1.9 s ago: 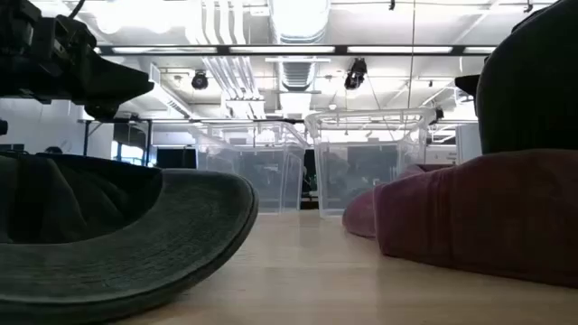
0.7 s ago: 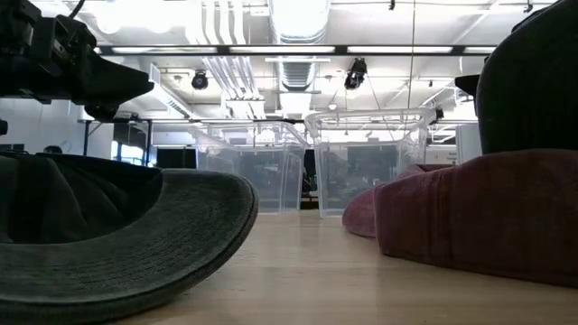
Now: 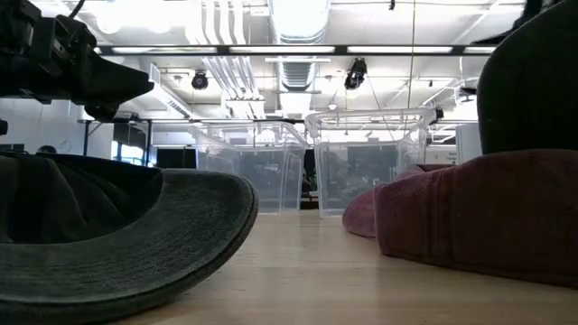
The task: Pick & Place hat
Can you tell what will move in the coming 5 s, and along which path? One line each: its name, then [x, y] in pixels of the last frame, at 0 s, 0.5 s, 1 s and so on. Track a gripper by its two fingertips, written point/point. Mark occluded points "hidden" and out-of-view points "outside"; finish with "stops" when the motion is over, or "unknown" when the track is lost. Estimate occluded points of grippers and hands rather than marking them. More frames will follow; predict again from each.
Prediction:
black baseball cap: [538, 101] [538, 101] [538, 101] [536, 99] [523, 90] [488, 69] [404, 40] [403, 130] [392, 142] [382, 155] [376, 162]
dark gray baseball cap: [108, 233] [108, 233] [108, 233] [108, 233] [108, 233] [108, 233] [108, 233] [108, 233] [108, 233] [108, 233] [119, 211]
maroon baseball cap: [479, 217] [479, 217] [479, 217] [479, 216] [481, 215] [471, 215] [464, 217] stops
clear plastic bin: [370, 162] [370, 162] [370, 162] [370, 162] [370, 162] [370, 162] [370, 162] [405, 153] [396, 157] [387, 160] [381, 162]
robot's left gripper: [148, 86]/[144, 80] [148, 86]/[144, 80] [148, 86]/[144, 80] [148, 86]/[144, 80] [148, 86]/[144, 80] [148, 86]/[144, 80] [148, 87]/[145, 81] [149, 80]/[145, 73] [143, 40]/[137, 24] [133, 73]/[130, 56] [57, 111]/[52, 92]
robot's right gripper: [470, 45]/[461, 85] outside outside/[570, 68] outside outside outside outside [372, 92]/[373, 92] [339, 66]/[351, 77] [303, 27]/[315, 54] [204, 133]/[231, 158]

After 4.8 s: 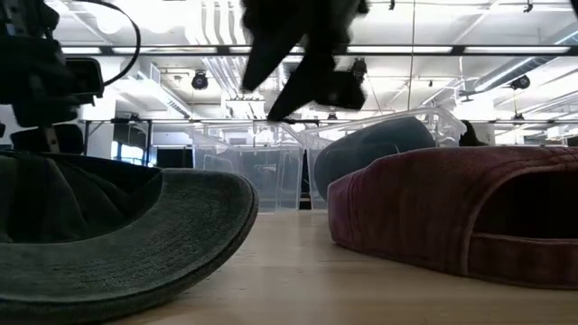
black baseball cap: [376, 162] [376, 162] [376, 162] [376, 162] [376, 162] [388, 160] [388, 159] [383, 160] stops
dark gray baseball cap: [108, 233] [136, 177] [164, 122] [265, 62] [370, 75] [411, 129] [433, 155] [435, 160] stops
maroon baseball cap: [464, 217] [464, 217] [464, 217] [464, 217] [464, 217] [461, 217] [455, 219] [453, 219] [453, 219] [453, 219] [412, 212]
clear plastic bin: [381, 162] [381, 162] [381, 162] [381, 162] [381, 162] [410, 156] [424, 151] [420, 152] stops
robot's left gripper: [77, 105]/[73, 87] [54, 124]/[48, 105] [62, 133]/[57, 116] [80, 135]/[76, 119] [88, 136]/[85, 121] [92, 137]/[90, 122] [92, 138]/[90, 122] [113, 107]/[110, 91] [126, 80]/[122, 63] [133, 69]/[125, 51] [184, 145]/[181, 131]
robot's right gripper: [243, 90]/[265, 118] [151, 171]/[184, 201] [189, 159]/[190, 160] [326, 18]/[326, 18] [391, 54]/[391, 54] [446, 137]/[446, 136] [447, 149]/[448, 149] [420, 66]/[431, 72] outside outside [448, 234]/[489, 252]

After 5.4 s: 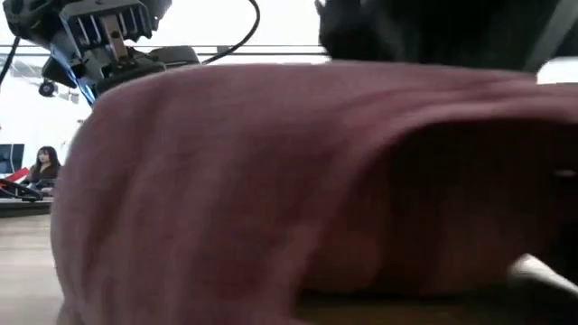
black baseball cap: hidden hidden hidden [382, 161] [382, 161] [382, 161] [382, 161] [377, 162] [372, 163] [365, 165] [358, 168]
dark gray baseball cap: hidden hidden hidden [435, 161] [435, 161] [435, 161] [435, 161] [430, 164] [423, 167] [402, 169] [380, 170]
maroon baseball cap: [321, 197] [313, 196] [300, 203] [305, 194] [257, 126] [221, 52] [251, 147] [247, 161] [244, 174] stops
clear plastic bin: hidden hidden hidden [419, 153] [419, 153] [419, 153] [418, 153] [410, 154] [402, 157] [387, 161] [372, 166]
robot's left gripper: [195, 142]/[192, 127] [218, 146]/[217, 135] [198, 167]/[196, 156] [222, 110]/[217, 91] outside [198, 8]/[199, 8] [238, 86]/[240, 84] [217, 29]/[222, 15] [171, 82]/[176, 67] [168, 90]/[176, 78] [124, 91]/[139, 87]
robot's right gripper: [396, 171]/[420, 211] [318, 169]/[356, 191] [273, 234]/[307, 247] [245, 215]/[273, 225] [291, 8]/[305, 34] outside outside/[351, 6] [550, 32]/[564, 42] [443, 138]/[459, 142] [333, 127]/[347, 134] [415, 88]/[433, 94]

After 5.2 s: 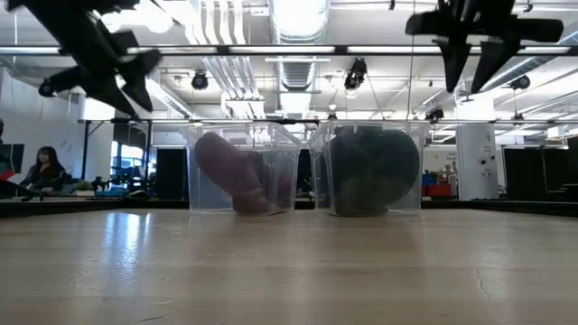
dark gray baseball cap: [373, 171] [373, 171] [366, 171] [359, 172] stops
robot's left gripper: [132, 104]/[147, 101] [152, 136]/[166, 133] [172, 163]/[185, 159] [178, 127]/[186, 119] [131, 6]/outside outside [106, 15]/outside [126, 77]/[109, 50] [98, 48]/[62, 29] [147, 77]/[136, 63] [145, 87]/[134, 80]
robot's right gripper: [448, 92]/[469, 94] [438, 134]/[457, 133] [412, 137]/[429, 139] [409, 94]/[423, 96] [427, 20]/[433, 35] outside outside/[476, 26] [493, 57]/[474, 79] [490, 71]/[473, 91] stops

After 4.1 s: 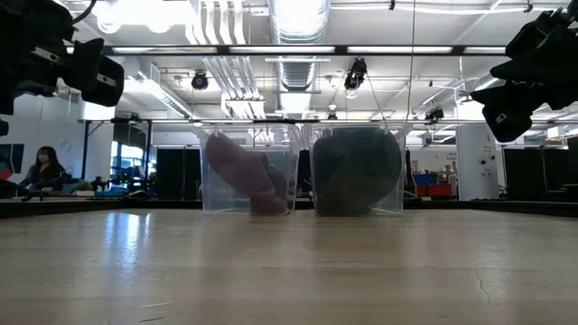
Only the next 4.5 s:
robot's left gripper: [98, 48]/[63, 29] [150, 77]/[143, 66] [144, 87]/[133, 79] stops
robot's right gripper: [490, 71]/[473, 92] [490, 71]/[473, 92] [490, 71]/[473, 92] [490, 71]/[473, 92] [484, 64]/[468, 84] [481, 55]/[463, 68] stops

